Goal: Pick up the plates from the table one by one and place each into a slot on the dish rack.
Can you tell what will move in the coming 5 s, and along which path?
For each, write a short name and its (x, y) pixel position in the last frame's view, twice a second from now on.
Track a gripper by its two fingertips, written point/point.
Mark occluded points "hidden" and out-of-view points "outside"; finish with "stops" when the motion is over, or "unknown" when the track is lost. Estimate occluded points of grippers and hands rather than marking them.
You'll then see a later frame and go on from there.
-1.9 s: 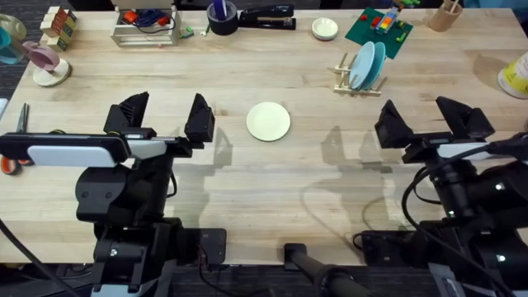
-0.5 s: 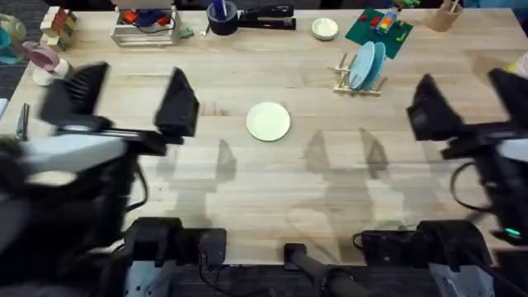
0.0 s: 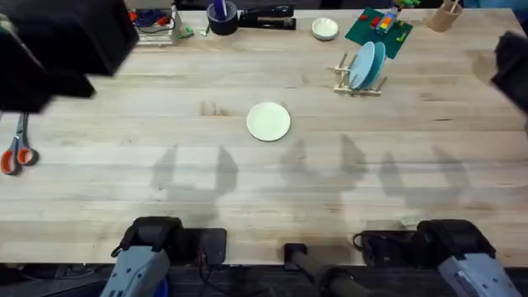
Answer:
robot's left gripper: outside outside (121, 18)/(183, 17) (158, 30)/(158, 30) (195, 58)/(195, 58) (229, 86)/(229, 86) (248, 94)/(248, 94) (258, 102)/(258, 102) (262, 114)/(262, 114) (261, 112)/(261, 112) (256, 121)/(256, 121)
robot's right gripper: (513, 36)/outside (474, 34)/outside (444, 46)/(510, 34) stops

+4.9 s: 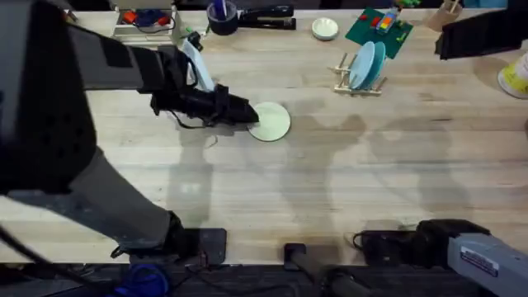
robot's right gripper: (444, 46)/(510, 35) (444, 47)/(510, 35) (408, 49)/(457, 47) (338, 64)/(373, 69) (284, 85)/(317, 88) (269, 103)/(300, 104) (266, 106)/(296, 106) (265, 106)/(295, 106) (264, 108)/(294, 107) (259, 114)/(288, 112) (265, 113)/(282, 112)

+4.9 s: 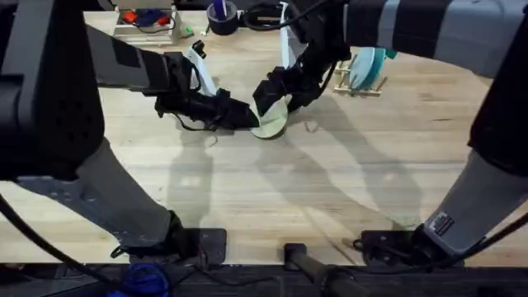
cream plate: (267, 116) (268, 118) (269, 119) (288, 113) (323, 86) (366, 55) (403, 41) (425, 37) (425, 36) (418, 37) (414, 37)
robot's left gripper: (256, 122)/(256, 122) (256, 121)/(256, 121) (256, 121)/(256, 121) (238, 124)/(238, 124) (201, 102)/(205, 102) (157, 96)/(199, 97) (147, 84)/(197, 87) stops
robot's right gripper: (263, 113)/(284, 111) (273, 109)/(273, 109) (274, 110)/(274, 110) (291, 108)/(291, 108) (326, 81)/(326, 81) (372, 47)/(372, 47) (415, 33)/(415, 33) (438, 31)/(438, 31) (442, 29)/(442, 29) (429, 31)/(429, 31) (421, 35)/(421, 35)

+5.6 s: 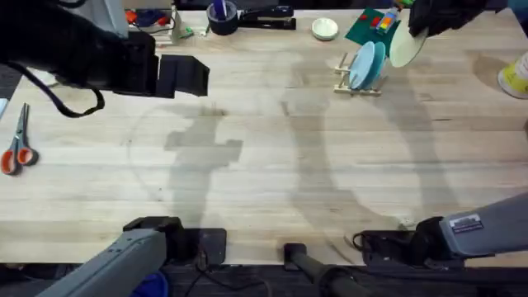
cream plate: (410, 37) (405, 43) (401, 47) (396, 53) (388, 62) (385, 66) stops
robot's right gripper: (421, 32)/(421, 32) (415, 37)/(415, 37) (413, 39)/(413, 39) (405, 46)/(406, 46) (398, 55)/(398, 55) (395, 58)/(396, 58) (392, 58)/(400, 58) (396, 48)/(409, 48) (395, 46)/(445, 45) (400, 44)/(455, 38) (436, 43)/(503, 37)

